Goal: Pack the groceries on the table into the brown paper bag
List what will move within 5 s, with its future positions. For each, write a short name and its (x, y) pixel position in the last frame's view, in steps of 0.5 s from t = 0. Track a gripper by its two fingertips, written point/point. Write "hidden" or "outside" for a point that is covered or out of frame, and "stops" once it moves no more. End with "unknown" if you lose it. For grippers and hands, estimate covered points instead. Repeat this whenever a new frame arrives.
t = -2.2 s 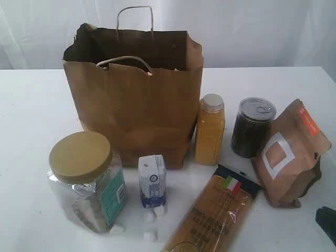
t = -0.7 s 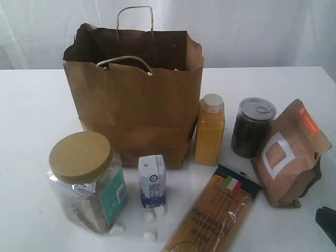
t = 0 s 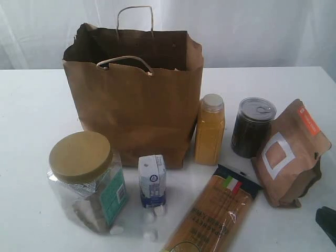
robot's left gripper: outside outside/(16, 58) (30, 108)/(67, 121) (39, 104)/(74, 118) (66, 105)/(109, 117) (58, 126)/(105, 144) (63, 136)/(108, 154) (67, 137)/(111, 154) (63, 137)/(108, 154) (61, 134)/(105, 155) (68, 140)/(111, 167)

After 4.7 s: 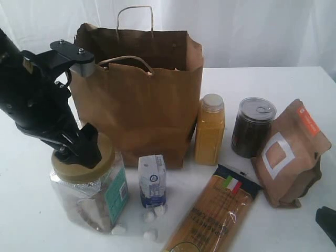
clear jar with gold lid: (90, 182) (85, 182) (81, 184) (81, 184) (81, 184) (81, 184) (81, 184) (81, 184) (82, 184) (82, 181) (83, 167)
robot's left gripper: (61, 134)/(104, 158) (67, 139)/(109, 167) (57, 128)/(98, 159) (55, 130)/(93, 164) (58, 131)/(96, 165) (58, 133)/(96, 166) (58, 138)/(96, 172) (61, 137)/(100, 170) (65, 144)/(102, 176) (67, 147)/(104, 179) (68, 147)/(104, 179)

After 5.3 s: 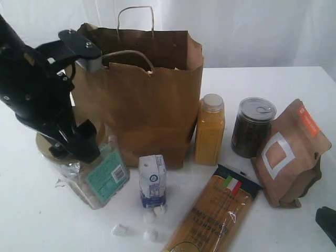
clear jar with gold lid: (83, 159) (40, 82) (30, 8) (89, 2) (111, 25) (117, 49) (114, 60) (110, 69) (101, 76) (98, 82) (98, 87)
brown paper bag with handles: (134, 97) (134, 97) (134, 97) (134, 97) (134, 97) (133, 98) (132, 99) (131, 102) (122, 103) (117, 105) (116, 106)
robot's left gripper: (62, 121)/(102, 153) outside/(38, 60) outside outside outside (106, 7)/(148, 35) (102, 22)/(144, 47) (95, 29)/(141, 49) (75, 36)/(124, 58) (80, 43)/(132, 57) (77, 55)/(128, 69)

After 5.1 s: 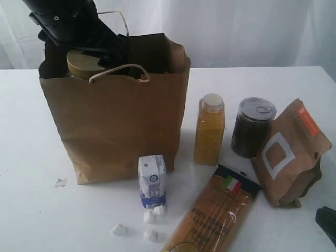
clear jar with gold lid: (98, 88) (96, 89) (94, 90) (93, 91) (92, 92) (91, 94) (90, 95) (91, 95) (87, 97) (88, 98) (88, 95)
brown paper bag with handles: (116, 107) (115, 107) (115, 108) (114, 109) (114, 110) (113, 111) (113, 112) (113, 112) (108, 116) (104, 118) (102, 119)
robot's left gripper: (79, 56)/(130, 69) (76, 53)/(127, 68) (75, 54)/(126, 70) (74, 57)/(124, 72) (73, 58)/(123, 74) (71, 61)/(120, 79) (75, 61)/(124, 79) (77, 61)/(125, 79) (71, 67)/(118, 88) (67, 71)/(113, 93) (73, 56)/(119, 79)
robot's right gripper: (319, 215)/(319, 215) (319, 215)/(319, 215) (322, 195)/(322, 195) outside outside (207, 21)/(207, 21) (151, 47)/(151, 47) (112, 50)/(112, 50) (99, 74)/(99, 74) (87, 74)/(87, 74) (81, 47)/(81, 47)

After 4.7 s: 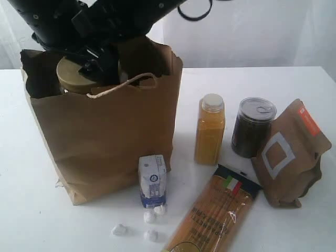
clear jar with gold lid: (90, 98) (86, 93) (80, 94) (84, 102) (86, 104) (87, 110) hidden hidden hidden hidden hidden
brown paper bag with handles: (104, 118) (100, 120) (94, 124) (90, 129) (91, 130) (86, 135) (81, 133) (82, 129) stops
robot's left gripper: (77, 62)/(123, 82) (70, 54)/(115, 78) (67, 53)/(112, 78) (73, 62)/(114, 89) (76, 60)/(118, 87) (75, 70)/(114, 98) (81, 53)/(121, 81) outside/(82, 4) outside outside outside
robot's right gripper: (85, 49)/(85, 49) (69, 40)/(69, 40) (60, 35)/(65, 34) (62, 57)/(67, 57) (65, 48)/(70, 48) (80, 88)/(85, 88) (80, 60)/(92, 57) (77, 20)/(91, 16) (178, 58)/(189, 45) (209, 51)/(230, 33) (243, 21)/(270, 5)

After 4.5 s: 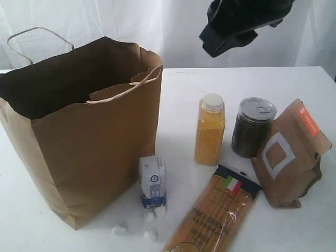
yellow bottle with white cap: (210, 130) (210, 130) (210, 130) (210, 130) (210, 130) (210, 130) (205, 128) (207, 111) (215, 83) (192, 53) (148, 20)
robot's right gripper: (209, 51)/(230, 33) (243, 21)/(270, 5) (231, 82)/(257, 72) (223, 107)/(256, 101) (203, 122)/(242, 116) (195, 122)/(231, 116) (186, 131)/(219, 126) (188, 125)/(212, 121) (199, 85)/(226, 78) outside outside

